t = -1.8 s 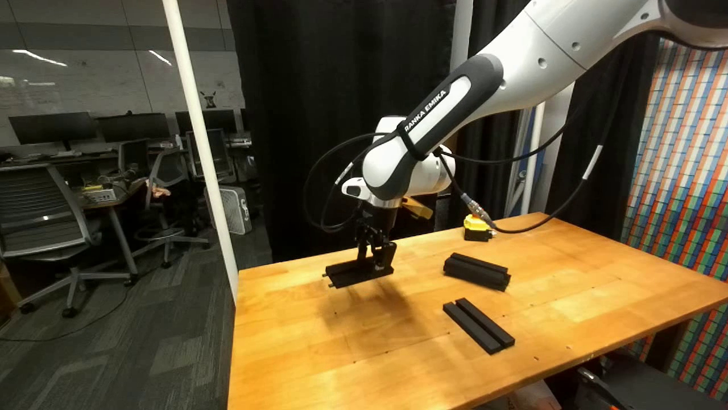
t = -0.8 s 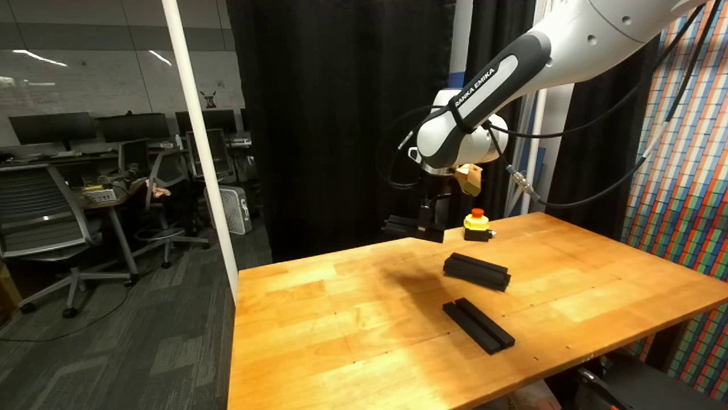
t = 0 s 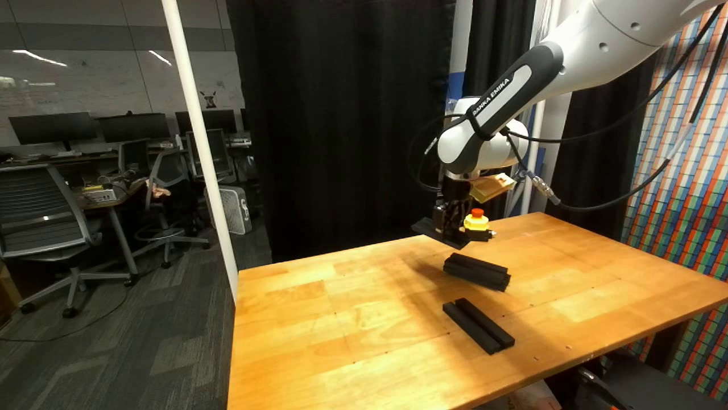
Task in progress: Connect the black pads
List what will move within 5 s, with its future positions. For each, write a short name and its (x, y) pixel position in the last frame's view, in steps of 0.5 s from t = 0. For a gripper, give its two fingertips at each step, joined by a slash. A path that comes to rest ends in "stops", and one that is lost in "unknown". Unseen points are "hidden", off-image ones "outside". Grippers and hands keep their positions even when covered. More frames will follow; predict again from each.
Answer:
black pad: (440, 233) (453, 237) (468, 242) (473, 252) (473, 258) stops
gripper: (455, 230)/(441, 239) (466, 233)/(453, 242) (482, 238)/(472, 247) (485, 247)/(478, 256) (486, 253)/(478, 262) (485, 256)/(477, 265) (485, 258)/(478, 267) (486, 258)/(479, 267) (488, 256)/(478, 268) (484, 256)/(469, 267) (477, 245)/(455, 257)

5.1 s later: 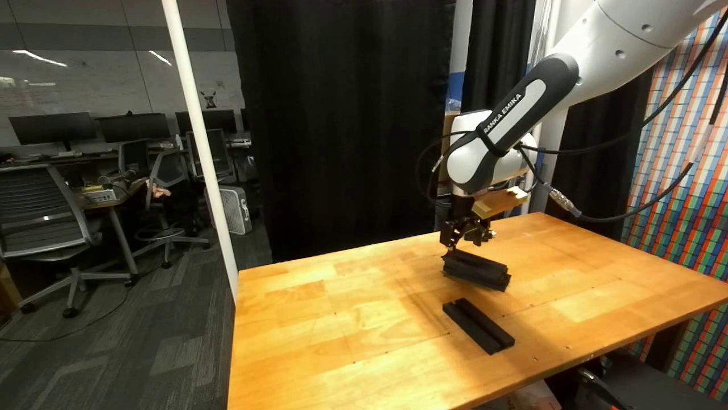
gripper: (476, 245)/(453, 256) (471, 260)/(443, 267) (475, 273)/(443, 279) (466, 295)/(433, 304) (470, 310)/(434, 318) (487, 312)/(449, 318) (498, 318)/(460, 327) (493, 310)/(459, 321) (489, 306)/(459, 317) stops

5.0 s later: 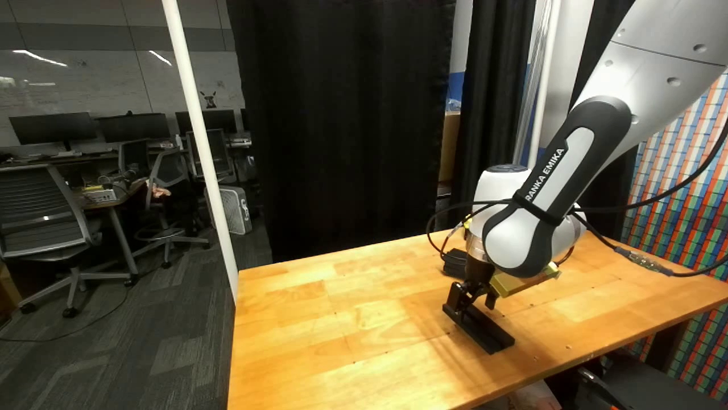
black pad: (479, 326) (477, 327) (477, 327) (477, 327) (477, 327) (477, 327) (477, 327) (477, 327) (477, 324) (479, 320) (482, 298)
gripper: (487, 307)/(459, 320) (483, 308)/(457, 322) (480, 309)/(454, 323) (480, 310)/(454, 323) (481, 310)/(456, 323) (479, 310)/(454, 323) (476, 310)/(452, 323) (479, 311)/(455, 324) (478, 311)/(458, 322) (478, 308)/(459, 317) (479, 287)/(462, 297)

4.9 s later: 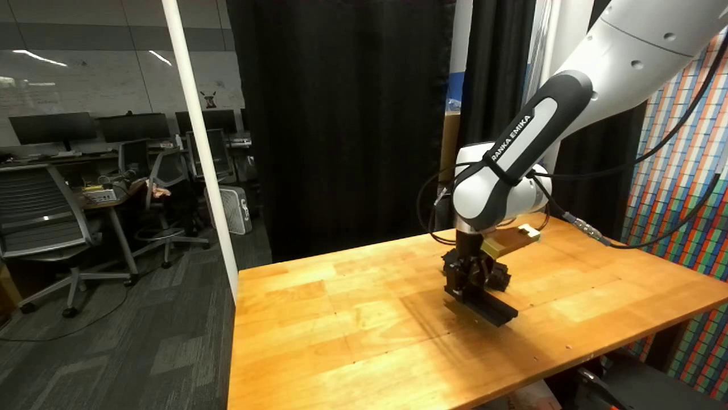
black pad: (481, 303) (485, 269) (483, 248) (481, 248) (478, 251) (475, 253) stops
gripper: (479, 291)/(461, 301) (482, 257)/(466, 268) (480, 237)/(467, 247) (477, 238)/(467, 249) (474, 243)/(466, 254) (470, 245)/(463, 255) stops

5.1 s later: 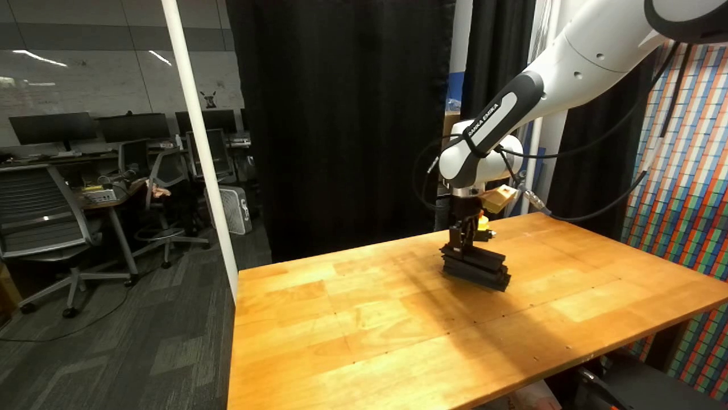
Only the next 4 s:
gripper: (469, 248)/(460, 258) (471, 250)/(462, 259) (473, 248)/(463, 259) (474, 245)/(462, 257) (486, 224)/(473, 235) (510, 215)/(485, 224) (524, 215)/(489, 226) (541, 210)/(509, 224) (547, 211)/(515, 225)

